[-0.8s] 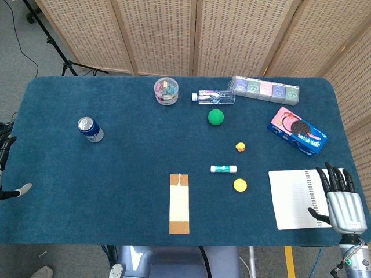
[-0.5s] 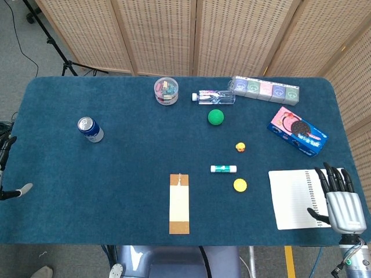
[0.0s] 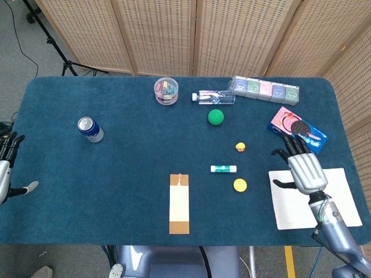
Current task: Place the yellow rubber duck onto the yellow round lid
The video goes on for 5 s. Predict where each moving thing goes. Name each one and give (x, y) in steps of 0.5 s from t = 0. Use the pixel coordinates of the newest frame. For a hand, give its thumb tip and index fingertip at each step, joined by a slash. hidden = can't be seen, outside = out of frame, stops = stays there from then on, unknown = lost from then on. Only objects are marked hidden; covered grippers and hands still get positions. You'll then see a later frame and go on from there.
yellow rubber duck: (241, 147) (241, 147) (241, 147) (241, 147) (241, 147) (239, 147) (237, 149) (231, 163) (231, 180) (236, 182) (238, 184)
left robot hand: (38, 182)/(24, 136) (41, 180)/(29, 135) (42, 179)/(30, 134) (43, 179)/(32, 134) (43, 178)/(32, 134) (43, 178)/(32, 133) (43, 178)/(32, 133) (45, 179)/(34, 134) stops
right robot hand: (274, 181)/(272, 153) (256, 159)/(254, 139) (246, 153)/(244, 136) (242, 152)/(241, 139) (242, 152)/(242, 142) (241, 152)/(242, 142) (239, 154)/(239, 144) (235, 168)/(234, 157) (235, 184)/(233, 175) (240, 185)/(237, 177) (243, 186)/(240, 178)

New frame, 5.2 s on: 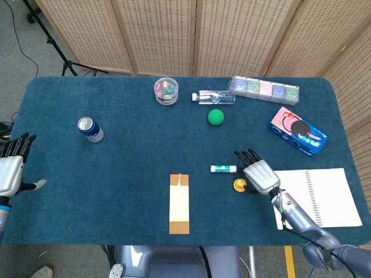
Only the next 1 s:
right robot hand: (244, 186)/(241, 178) (245, 186)/(242, 178) (259, 187)/(250, 160)

